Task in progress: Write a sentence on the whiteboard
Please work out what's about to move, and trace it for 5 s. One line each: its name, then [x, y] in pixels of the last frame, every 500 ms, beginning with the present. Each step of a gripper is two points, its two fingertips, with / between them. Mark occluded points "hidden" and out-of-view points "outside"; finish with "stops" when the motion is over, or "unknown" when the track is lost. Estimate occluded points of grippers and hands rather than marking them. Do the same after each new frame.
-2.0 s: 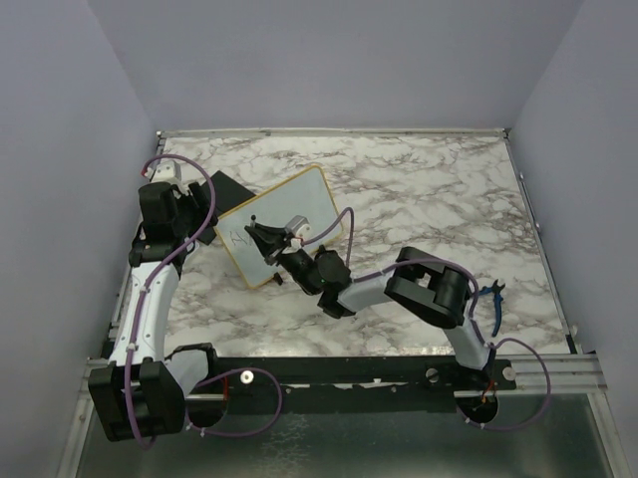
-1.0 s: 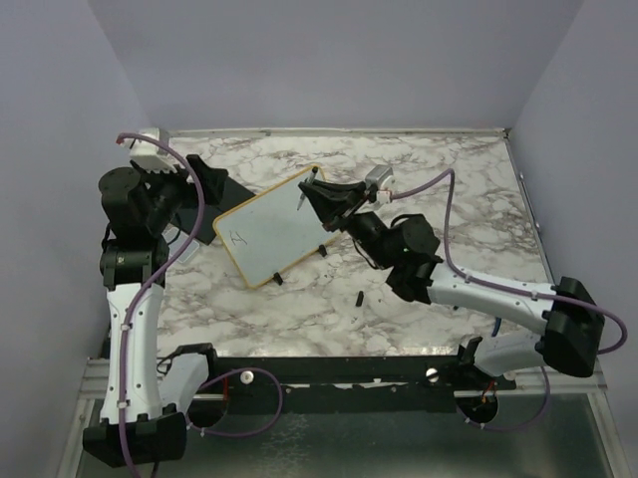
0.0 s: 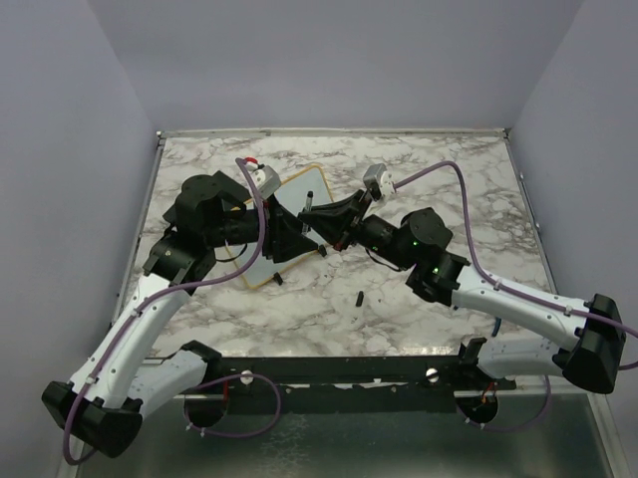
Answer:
whiteboard marker: [307, 217] [307, 221] [315, 233] [328, 272] [331, 284] [334, 285] [335, 285] [336, 286] [337, 285] [348, 277] hidden
robot's left gripper: [310, 228]/[317, 243] [315, 232]/[315, 232] [318, 245]/[319, 245] [334, 282]/[334, 283] [336, 292]/[336, 292] [338, 296]/[338, 296] [339, 297]/[339, 298] [339, 297]/[339, 298] [339, 298]/[339, 298] [334, 272]/[345, 303] [303, 210]/[331, 237]
robot's right gripper: [301, 212]/[301, 211] [301, 216]/[302, 215] [322, 234]/[339, 215] [341, 254]/[352, 242] [341, 282]/[347, 276] [338, 284]/[343, 280] [339, 283]/[344, 279] [340, 286]/[344, 282] [340, 283]/[342, 282] [348, 277]/[350, 275] [377, 252]/[380, 251]

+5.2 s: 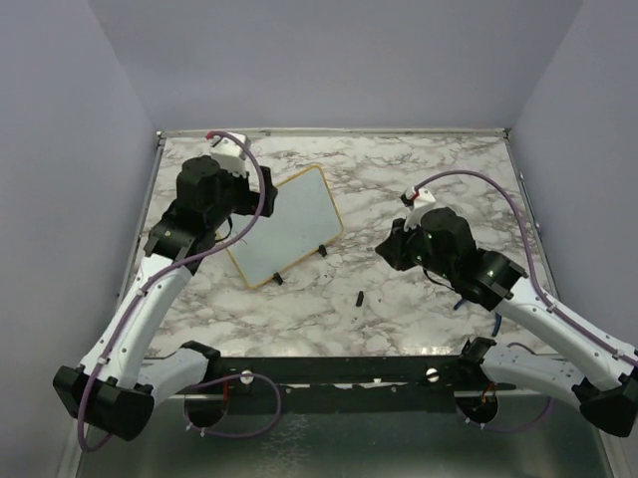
whiteboard marker: hidden [334, 237] [312, 237] [283, 237] [274, 238] [270, 241] [267, 243] stops
robot's left gripper: [241, 182]/[277, 190] [171, 211]/[207, 198] [178, 224]/[215, 214] [206, 224]/[229, 221] [211, 228]/[228, 225] [215, 228]/[229, 226] [217, 228]/[229, 226] [219, 228]/[229, 226] [219, 228]/[230, 227] [220, 228]/[230, 227] [214, 230]/[230, 227]
robot's right gripper: [379, 247]/[381, 246] [356, 232]/[359, 231] [306, 237]/[308, 235] [280, 234]/[283, 233] [269, 237]/[272, 235] [264, 239]/[267, 238] stops

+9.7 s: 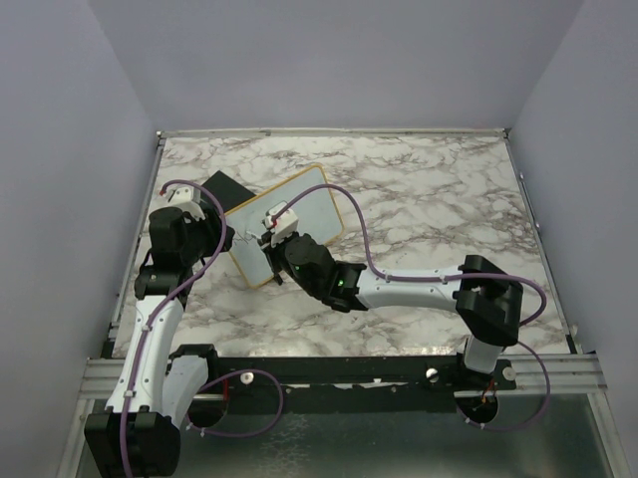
whiteboard marker: [262, 241] [263, 242] [266, 243] [269, 243] [270, 242] [270, 241] [270, 241] [271, 243] [272, 246] [274, 246] [278, 245]
robot's right gripper: [260, 239]/[262, 237] [262, 238]/[265, 236] [265, 240]/[268, 238] [267, 239]/[270, 238] [274, 239]/[277, 237] [270, 238]/[273, 236] [267, 239]/[270, 237] [268, 240]/[271, 238] [270, 243]/[273, 241] stops

